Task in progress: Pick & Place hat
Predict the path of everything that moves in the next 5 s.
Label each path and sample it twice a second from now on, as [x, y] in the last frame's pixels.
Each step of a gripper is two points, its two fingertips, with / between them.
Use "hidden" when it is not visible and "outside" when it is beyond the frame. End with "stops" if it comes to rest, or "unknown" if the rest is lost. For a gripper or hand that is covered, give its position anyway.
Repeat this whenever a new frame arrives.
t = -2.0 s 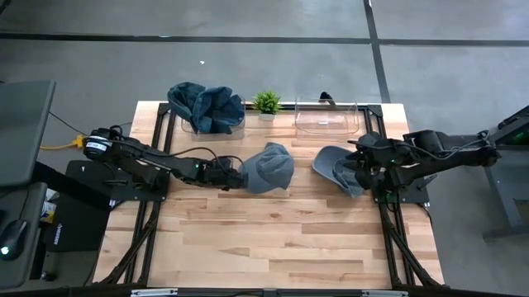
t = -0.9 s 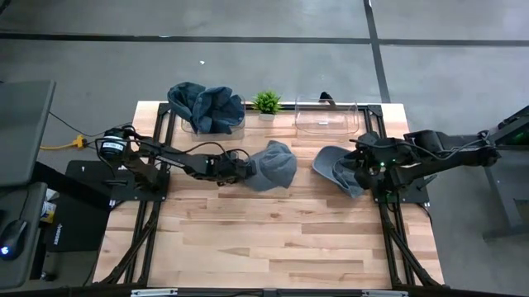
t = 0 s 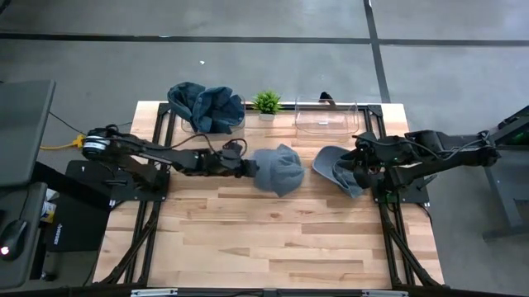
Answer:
gray baseball cap: [278, 170] [276, 164] [274, 172] [274, 177] [274, 180] [275, 181] [276, 181] [276, 171] [283, 152] [308, 120] [330, 104]
robot's left gripper: [260, 168]/[260, 168] [254, 162]/[254, 162] [253, 166]/[253, 166] [253, 170]/[253, 170] [252, 172]/[252, 172] [252, 172]/[252, 172] [252, 171]/[252, 171] [249, 156]/[250, 159] [237, 145]/[238, 149] [234, 138]/[235, 142] [236, 140]/[237, 143]
robot's right gripper: [337, 167]/[340, 161] [328, 174]/[328, 167] [309, 172]/[309, 162] [293, 167]/[291, 156] [286, 173]/[283, 164] [285, 175]/[282, 169] [284, 173]/[284, 173] [281, 167]/[281, 167] [287, 155]/[287, 154] [308, 135]/[309, 134] [325, 122]/[325, 121]

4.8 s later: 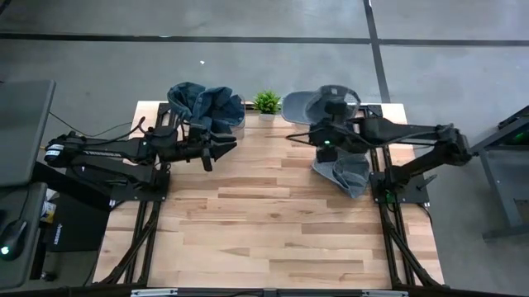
gray baseball cap: [322, 105] [341, 102] [345, 105] [349, 107] [348, 110] [343, 112] [340, 114] stops
robot's left gripper: [236, 139]/[237, 143] [236, 141]/[237, 145] [236, 147]/[237, 151] stops
robot's right gripper: [316, 126]/[316, 126] [336, 119]/[335, 118] [342, 119]/[342, 118] [346, 121]/[346, 120] [344, 127]/[344, 127] [338, 131]/[338, 130] [341, 133]/[339, 127] [341, 129]/[339, 120] [341, 133]/[339, 123] [337, 146]/[337, 135] [332, 145]/[333, 134]

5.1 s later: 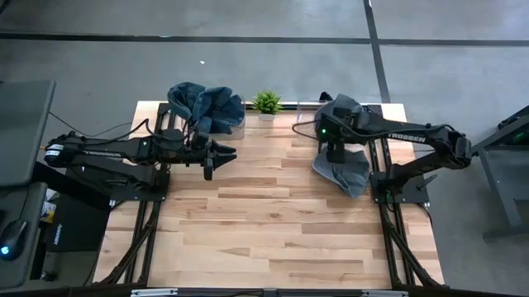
robot's right gripper: [329, 142]/[331, 131] [322, 148]/[326, 138] [328, 176]/[332, 168] [338, 190]/[343, 181] [340, 199]/[347, 192] [346, 202]/[354, 195] [346, 203]/[358, 195] [336, 195]/[350, 188] [328, 190]/[341, 184] [326, 191]/[338, 186] [328, 186]/[334, 184]

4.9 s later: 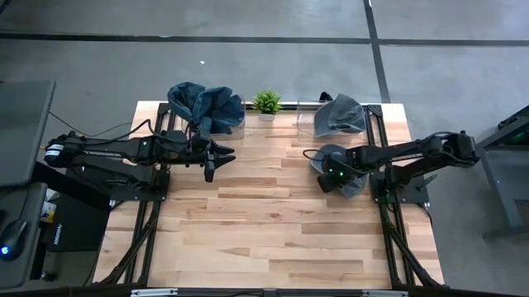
gray baseball cap: [341, 170] [340, 171] [337, 171] [329, 170] [323, 168] [322, 168] [325, 164] [333, 141] [338, 108] [331, 90] [326, 80]
robot's right gripper: [327, 186]/[335, 183] [328, 185]/[328, 184] [325, 189]/[325, 189] [323, 185]/[323, 185] [319, 181]/[320, 181] [318, 183]/[319, 183] [324, 182]/[324, 182] [331, 162]/[331, 162] [331, 126]/[332, 125] [323, 118]/[323, 117] [327, 100]/[328, 100]

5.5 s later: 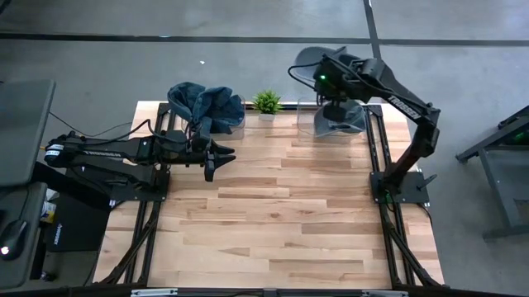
gray baseball cap: [329, 71] [331, 82] [334, 92] [340, 100] [349, 106] [343, 108] [336, 111] [334, 113] [334, 117] stops
robot's right gripper: [333, 91]/[333, 91] [329, 90]/[329, 89] [333, 106]/[333, 105] [349, 117]/[349, 117] [359, 126]/[359, 125] [350, 125]/[350, 125] [344, 129]/[344, 128] [343, 131]/[343, 127] [344, 137]/[344, 126] [336, 130]/[337, 117] [326, 128]/[328, 116]

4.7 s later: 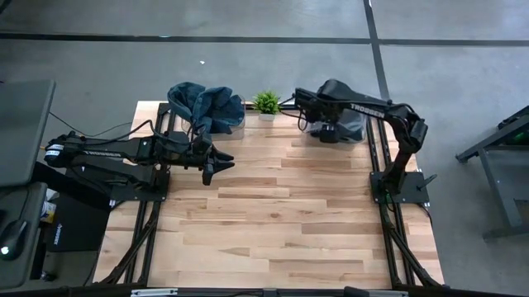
robot's left gripper: [233, 159]/[234, 164] [233, 159]/[234, 164] [219, 150]/[221, 155] [210, 146]/[212, 151] [199, 145]/[200, 149] [204, 150]/[204, 154] [207, 152]/[207, 155] stops
robot's right gripper: [334, 128]/[335, 115] [317, 130]/[321, 118] [301, 130]/[302, 128] [305, 150]/[305, 150] [315, 149]/[315, 149] [322, 149]/[322, 149] [326, 148]/[326, 148] [328, 150]/[328, 150] [329, 152]/[329, 152] [328, 162]/[328, 162] [328, 164]/[328, 164]

